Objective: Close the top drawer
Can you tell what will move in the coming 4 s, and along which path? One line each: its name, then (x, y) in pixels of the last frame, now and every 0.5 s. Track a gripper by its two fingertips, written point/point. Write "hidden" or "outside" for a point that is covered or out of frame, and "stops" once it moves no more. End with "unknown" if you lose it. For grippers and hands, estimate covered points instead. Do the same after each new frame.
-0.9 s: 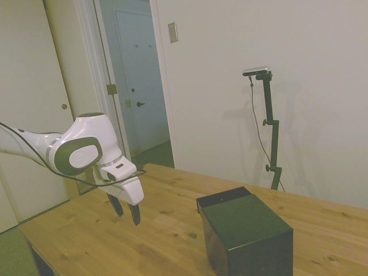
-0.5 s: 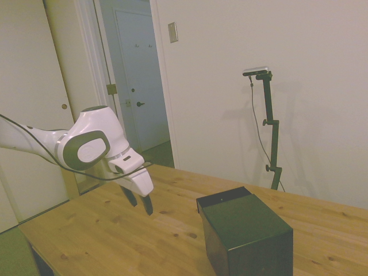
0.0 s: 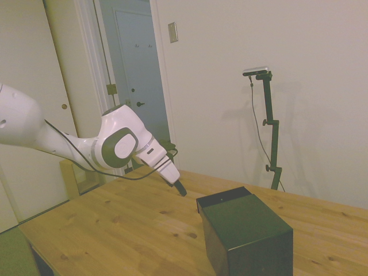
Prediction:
black drawer: (225, 201) (225, 201) (225, 201) (225, 201) (225, 201) (226, 203) (228, 206) (230, 208) hidden
gripper: (183, 194)/(171, 185) (199, 195)/(189, 185) (201, 194)/(192, 184) (204, 194)/(199, 188) (207, 198)/(207, 196) (210, 202)/(210, 202) (206, 209)/(206, 209) (204, 213)/(204, 213) (201, 216)/(201, 216)

